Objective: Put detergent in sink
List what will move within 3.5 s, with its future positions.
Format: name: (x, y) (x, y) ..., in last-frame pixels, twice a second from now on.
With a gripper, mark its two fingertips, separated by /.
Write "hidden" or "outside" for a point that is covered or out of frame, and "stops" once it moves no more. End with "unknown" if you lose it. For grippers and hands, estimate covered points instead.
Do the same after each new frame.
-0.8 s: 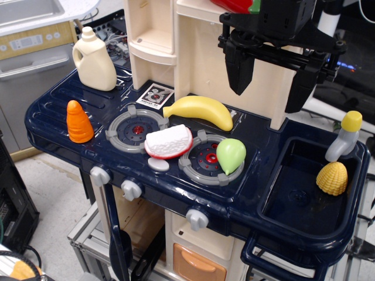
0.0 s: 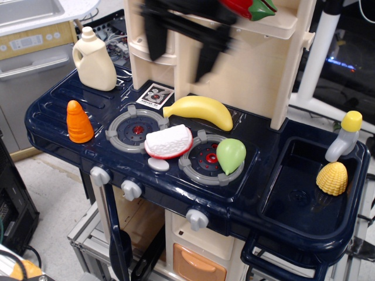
cream detergent bottle: (94, 62) (94, 62) (94, 62) (94, 62) (94, 62) (93, 64) (81, 46) (115, 35)
black robot gripper: (154, 60)/(198, 82) (128, 31)/(147, 53) (102, 2)/(96, 25) (99, 9)/(94, 33) (95, 29)/(92, 53) (94, 52)/(92, 64) (83, 33)/(81, 41) (127, 17)/(127, 25)

